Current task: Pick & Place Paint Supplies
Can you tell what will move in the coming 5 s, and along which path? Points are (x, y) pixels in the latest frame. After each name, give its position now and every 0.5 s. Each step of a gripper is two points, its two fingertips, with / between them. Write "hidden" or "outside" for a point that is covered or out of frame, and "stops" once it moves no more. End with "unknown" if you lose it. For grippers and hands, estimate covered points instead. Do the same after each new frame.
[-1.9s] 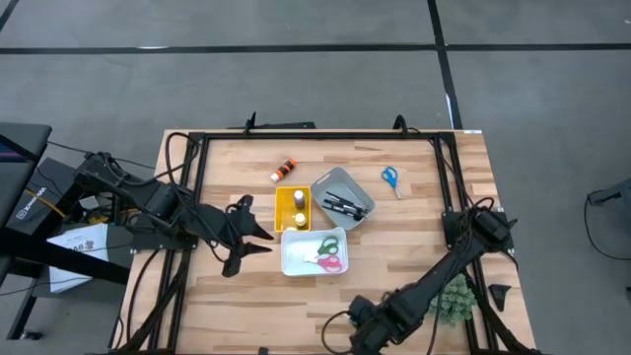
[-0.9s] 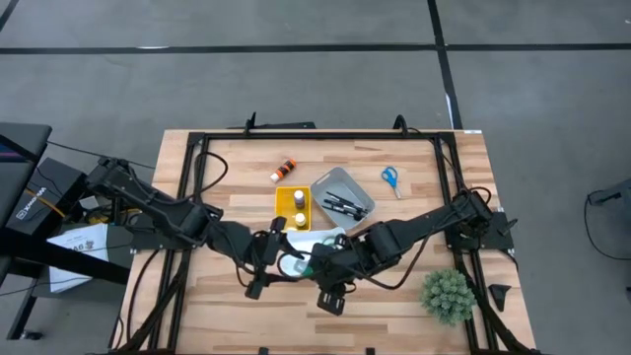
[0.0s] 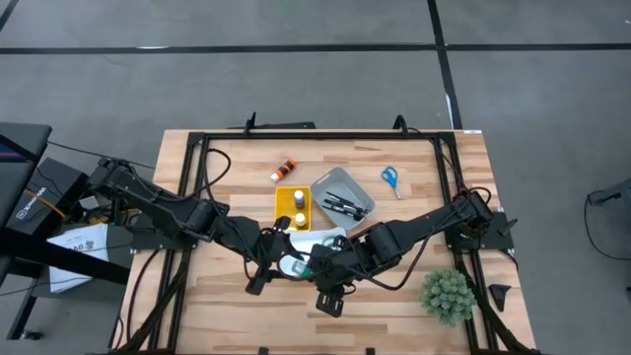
green glue stick: (303, 269) (303, 269) (302, 269) (303, 275) (291, 252) (293, 197) (285, 194) hidden hidden hidden hidden
robot's left gripper: (304, 262)/(297, 279) (303, 263)/(298, 276) (301, 266)/(298, 275) (295, 265)/(291, 274) (284, 242)/(282, 250) (288, 191)/(288, 199) (279, 186)/(278, 193) (281, 201)/(280, 209) (282, 208)/(281, 215) (284, 211)/(282, 218) (284, 213)/(283, 219)
robot's right gripper: (318, 289)/(322, 278) (317, 287)/(320, 276) (316, 287)/(320, 275) (318, 289)/(326, 270) (339, 288)/(348, 269) (353, 273)/(364, 254) (369, 263)/(380, 246) (368, 256)/(379, 239) stops

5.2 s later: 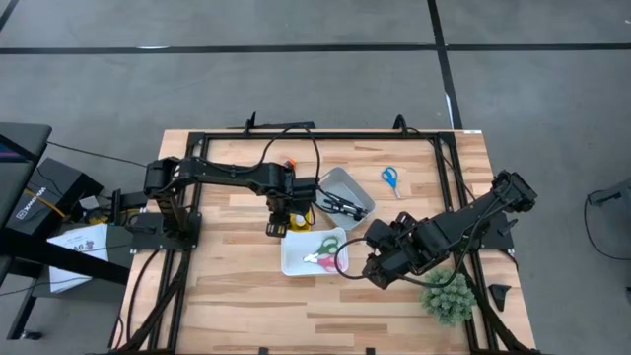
robot's left gripper: (285, 213)/(284, 219) (286, 211)/(284, 221) (285, 208)/(283, 218) (279, 185)/(278, 197) (283, 166)/(285, 178) (288, 154)/(293, 165) (284, 157)/(289, 167) (282, 158)/(288, 169) (282, 158)/(289, 168) (283, 159)/(289, 168) (287, 166)/(293, 175)
robot's right gripper: (369, 255)/(380, 238) (369, 255)/(380, 238) (370, 255)/(381, 238) (369, 255)/(381, 238) (368, 255)/(380, 239) (373, 225)/(390, 215) (386, 182)/(402, 172) (398, 182)/(413, 175) (386, 179)/(400, 175) (385, 178)/(398, 175) (389, 173)/(398, 172)

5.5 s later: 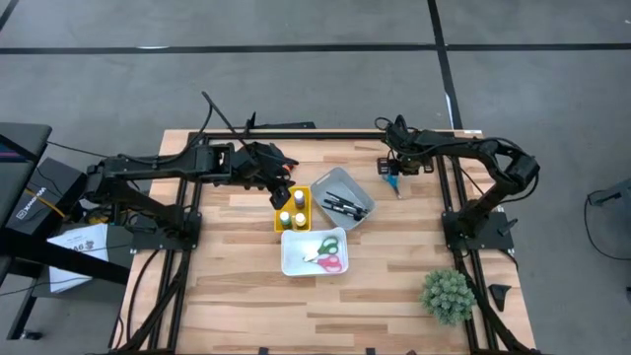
blue scissors: (391, 180) (391, 182) (391, 183) (388, 186) (385, 190) (388, 182) (378, 167) (360, 161) (352, 162) stops
robot's left gripper: (289, 173)/(295, 182) (289, 173)/(295, 182) (289, 173)/(295, 183) (289, 174)/(295, 183) (289, 174)/(295, 183) (289, 174)/(295, 183) (304, 170)/(310, 179) (331, 159)/(336, 167) (342, 166)/(347, 176) (345, 165)/(352, 175) (345, 162)/(351, 170)
robot's right gripper: (395, 172)/(401, 172) (393, 177)/(399, 177) (393, 178)/(398, 179) (393, 180)/(393, 180) (391, 180)/(391, 180) (396, 168)/(396, 168) (382, 161)/(382, 161) (364, 150)/(364, 150) (356, 154)/(356, 154) (355, 156)/(355, 156) (354, 158)/(354, 158)

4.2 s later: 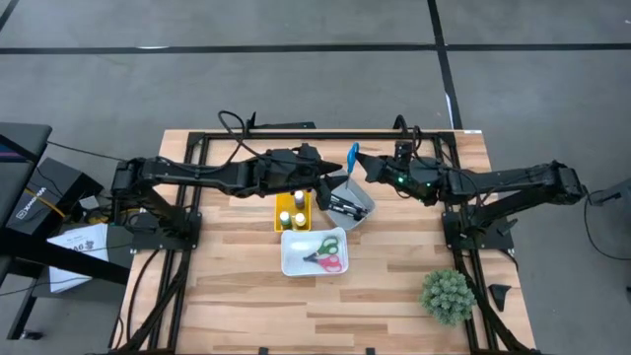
blue scissors: (351, 163) (351, 166) (350, 164) (349, 162) (348, 161) (350, 160) (345, 179) (339, 197) (330, 219) (319, 241) (322, 244)
robot's left gripper: (342, 166)/(348, 175) (345, 162)/(351, 171) (345, 161)/(351, 169) (348, 161)/(349, 163) (348, 161)/(349, 162) (349, 162)/(349, 163) (345, 160)/(345, 161) (341, 198)/(341, 199) (323, 232)/(323, 232) (315, 245)/(315, 245) (319, 248)/(319, 249)
robot's right gripper: (356, 154)/(356, 154) (354, 157)/(354, 157) (354, 158)/(354, 158) (354, 158)/(354, 158) (354, 158)/(354, 158) (352, 157)/(357, 155) (357, 160)/(362, 156) (360, 168)/(365, 163) (368, 162)/(372, 158) stops

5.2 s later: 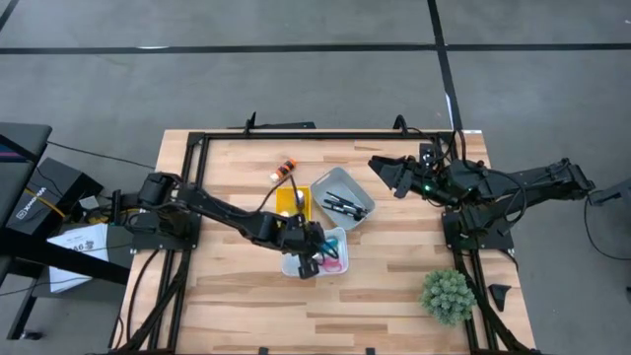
robot's left gripper: (318, 249)/(318, 249) (315, 241)/(315, 242) (314, 244)/(314, 244) (314, 245)/(314, 246) (316, 244)/(316, 244) (318, 244)/(318, 245) (318, 243)/(319, 245) (320, 241)/(321, 246) (322, 220)/(324, 226) (295, 158)/(298, 163) (291, 137)/(299, 146)

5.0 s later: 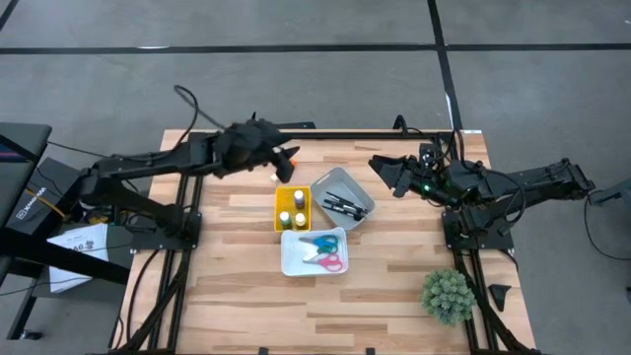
orange glue stick: (284, 170) (284, 170) (284, 170) (283, 170) (283, 171) (284, 170) (290, 162) (302, 179) (309, 198) stops
robot's left gripper: (291, 137)/(299, 146) (296, 135)/(307, 143) (287, 156)/(296, 164) (286, 164)/(294, 172) (281, 168)/(288, 177) (281, 168)/(286, 174) (287, 156)/(292, 162) (305, 176)/(307, 186) (312, 196)/(313, 207) stops
robot's right gripper: (370, 161)/(373, 157) (370, 158)/(373, 155) (370, 158)/(373, 155) (370, 158)/(373, 155) (370, 159)/(373, 155) (370, 159)/(373, 155) (368, 163)/(372, 157) (345, 184)/(351, 172) (323, 195)/(329, 180) (315, 207)/(321, 191) (314, 210)/(320, 194)

